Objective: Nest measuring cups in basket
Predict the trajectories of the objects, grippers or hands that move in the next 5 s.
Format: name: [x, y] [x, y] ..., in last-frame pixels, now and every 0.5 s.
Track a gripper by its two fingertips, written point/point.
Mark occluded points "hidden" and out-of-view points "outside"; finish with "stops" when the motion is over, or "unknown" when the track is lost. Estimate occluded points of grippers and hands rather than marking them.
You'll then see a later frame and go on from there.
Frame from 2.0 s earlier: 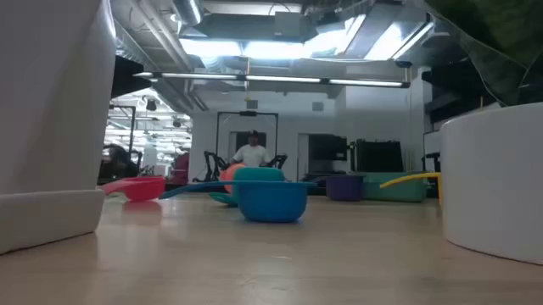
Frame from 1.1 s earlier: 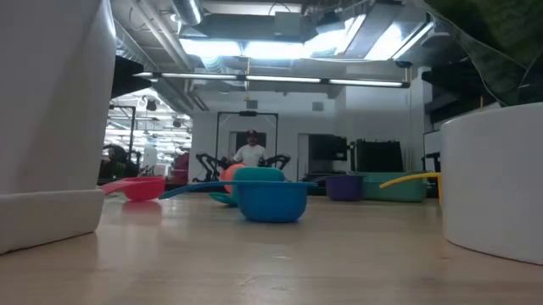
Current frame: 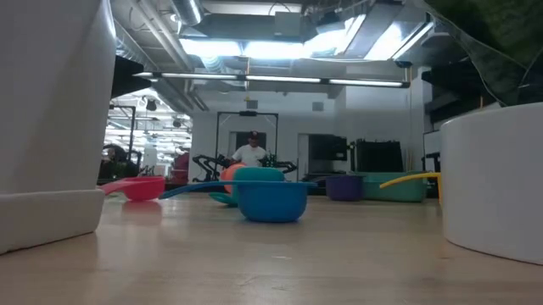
robot's left gripper: [151, 82]/[144, 69] [152, 70]/[145, 54] [152, 51]/[143, 29] [169, 51]/[163, 30] [192, 61]/[189, 42] [220, 88]/[220, 76] [221, 123]/[218, 120] [221, 123]/[219, 120] [222, 149]/[209, 158] [236, 177]/[217, 201] [237, 181]/[222, 206]

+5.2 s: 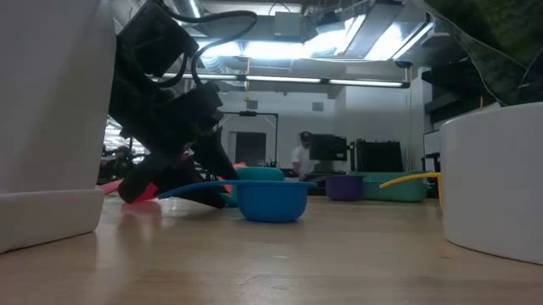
teal measuring cup: [255, 187] [256, 187] [257, 187] [258, 183] [272, 172] [280, 166] [288, 141] [285, 120] [284, 134] [284, 156] [284, 166]
robot's left gripper: [236, 183]/[222, 205] [230, 190]/[221, 203] [227, 195]/[225, 198] [233, 188]/[233, 188] [256, 157]/[256, 157] [267, 139]/[267, 139] [273, 110]/[274, 110] [260, 72]/[260, 72] [249, 95]/[249, 95] [259, 123]/[259, 123] [259, 129]/[259, 128]

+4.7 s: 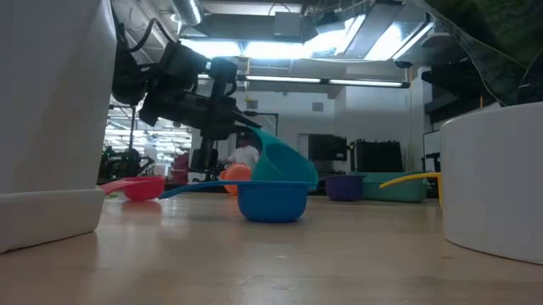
teal measuring cup: [284, 165] [285, 167] [285, 169] [285, 175] [286, 175] [284, 177] [277, 184] stops
robot's left gripper: [259, 128]/[259, 128] [259, 132]/[260, 129] [259, 138]/[261, 128] [249, 161]/[255, 145] [246, 161]/[251, 145] [242, 161]/[247, 145] [235, 171]/[240, 157] [235, 171]/[240, 157] [236, 151]/[240, 137] [239, 123]/[242, 110] [246, 114]/[248, 101]
robot's right gripper: [433, 73]/[423, 77] [433, 73]/[423, 77] [433, 73]/[423, 77] [433, 73]/[423, 77] [433, 73]/[423, 77] [433, 73]/[423, 77] [433, 73]/[423, 77] [433, 73]/[423, 77] [433, 73]/[423, 77] [433, 73]/[423, 77] [441, 31]/[429, 44]

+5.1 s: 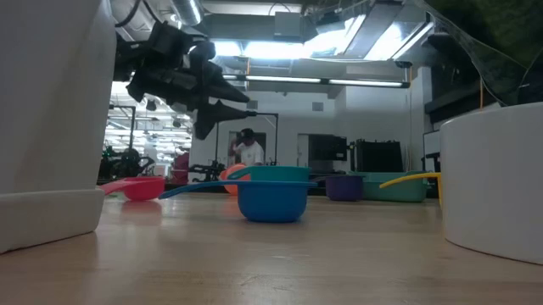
yellow measuring cup: [456, 190] [456, 190] [456, 190] [456, 190] [455, 190] [454, 190] [452, 191] [428, 172] [372, 124] [319, 91] [286, 123]
robot's left gripper: [247, 113]/[248, 100] [251, 113]/[252, 101] [254, 112]/[255, 101] [255, 113]/[256, 102] [255, 114]/[256, 102] [255, 114]/[256, 103] [255, 114]/[256, 103] [255, 114]/[256, 103] [255, 114]/[256, 103] [254, 114]/[256, 103] [246, 132]/[249, 122]
robot's right gripper: [443, 23]/[430, 37] [435, 24]/[427, 38] [436, 88]/[431, 97] [448, 127]/[440, 134] [452, 157]/[446, 162] [457, 178]/[448, 181] [459, 189]/[450, 191] [439, 185]/[438, 185] [390, 135]/[390, 135] [323, 88]/[323, 89] [294, 123]/[294, 123]

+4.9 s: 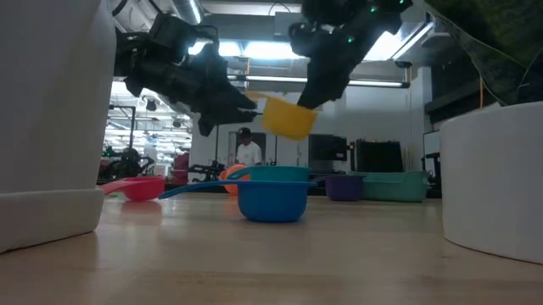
yellow measuring cup: [286, 117] [284, 145] [284, 156] [280, 171] [278, 179] stops
robot's left gripper: [252, 121]/[254, 110] [225, 158]/[230, 152] [224, 158]/[230, 153] [224, 158]/[230, 153] [231, 152]/[233, 144] [229, 142]/[225, 129] [222, 155]/[218, 144] [219, 175]/[217, 168] [230, 169]/[230, 164] stops
robot's right gripper: [296, 115]/[296, 116] [292, 140]/[292, 140] [286, 147]/[286, 148] [285, 145]/[286, 148] [287, 148]/[287, 149] [280, 143]/[282, 143] [277, 146]/[280, 146] [282, 160]/[285, 159] [283, 161]/[285, 161] [285, 172]/[287, 172] [273, 182]/[275, 183]

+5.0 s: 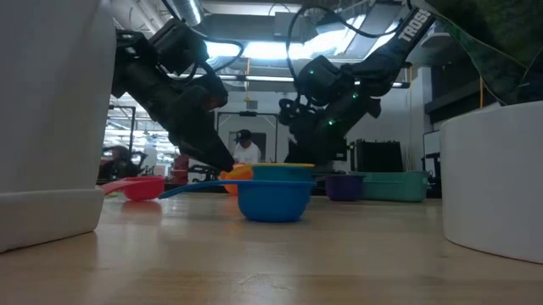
robot's left gripper: [231, 169]/[232, 164] [241, 157]/[243, 153] [228, 161]/[225, 151] [231, 168]/[231, 163] stops
robot's right gripper: [273, 182]/[275, 183] [263, 180]/[264, 181] [259, 174]/[260, 176] [258, 174]/[259, 175] [266, 155]/[267, 157] [307, 116]/[308, 118] [336, 147]/[337, 147] [348, 169]/[348, 169] [349, 177]/[349, 177] [346, 177]/[345, 177] [345, 190]/[344, 189]

